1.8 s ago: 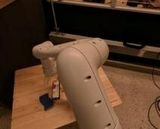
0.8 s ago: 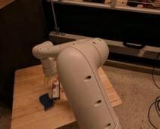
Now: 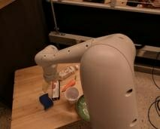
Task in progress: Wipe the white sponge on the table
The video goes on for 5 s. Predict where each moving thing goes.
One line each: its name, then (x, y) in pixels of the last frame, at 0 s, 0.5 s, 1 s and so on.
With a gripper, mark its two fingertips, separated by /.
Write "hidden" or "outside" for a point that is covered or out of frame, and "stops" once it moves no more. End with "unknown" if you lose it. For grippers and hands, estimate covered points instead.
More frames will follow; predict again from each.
blue and white sponge: (46, 102) (46, 102) (46, 102) (46, 102) (46, 102) (46, 103) (46, 104) (46, 104) (46, 104) (44, 104) (39, 100)
robot's right gripper: (45, 91)/(59, 80) (39, 96)/(53, 84) (34, 104)/(48, 91) (34, 106)/(47, 93) (36, 106)/(46, 96) (37, 106)/(47, 96) (35, 107)/(48, 94) (35, 108)/(47, 95) (37, 106)/(44, 98) (36, 106)/(42, 99) (29, 101)/(33, 97)

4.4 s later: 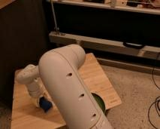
blue and white sponge: (45, 105) (40, 101) (35, 97) (37, 102) (39, 107) (40, 112) (34, 107) (37, 99) (46, 96) (47, 102) (43, 109)
robot's right gripper: (37, 106)/(43, 98) (31, 102)/(34, 98) (31, 95)/(34, 91) (42, 94)/(45, 90) (44, 101)/(47, 97) (33, 111)/(36, 106) (25, 106)/(28, 101) (30, 97)/(33, 94) (43, 93)/(46, 89) (41, 100)/(44, 97) (34, 112)/(37, 107)

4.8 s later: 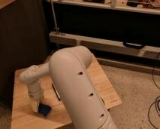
blue and white sponge: (44, 110) (41, 107) (37, 104) (39, 106) (43, 108) (45, 111) (38, 111) (34, 105) (45, 98) (50, 102) (48, 109)
robot's right gripper: (37, 108)/(40, 104) (31, 113)/(33, 108) (28, 105)/(31, 100) (37, 96)/(40, 92) (43, 101)/(46, 97) (37, 110)/(40, 106) (28, 112)/(31, 108) (27, 104)/(29, 100) (38, 94)/(41, 91) (46, 98)/(49, 94) (42, 109)/(44, 104)

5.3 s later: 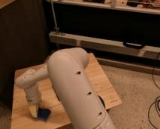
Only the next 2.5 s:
blue and white sponge: (44, 114) (35, 111) (39, 103) (44, 97) (47, 103) (50, 107)
robot's right gripper: (36, 113)/(38, 108) (27, 112)/(29, 107) (25, 101)/(28, 97) (39, 94)/(42, 91) (48, 96)/(51, 93) (42, 108)/(45, 104)

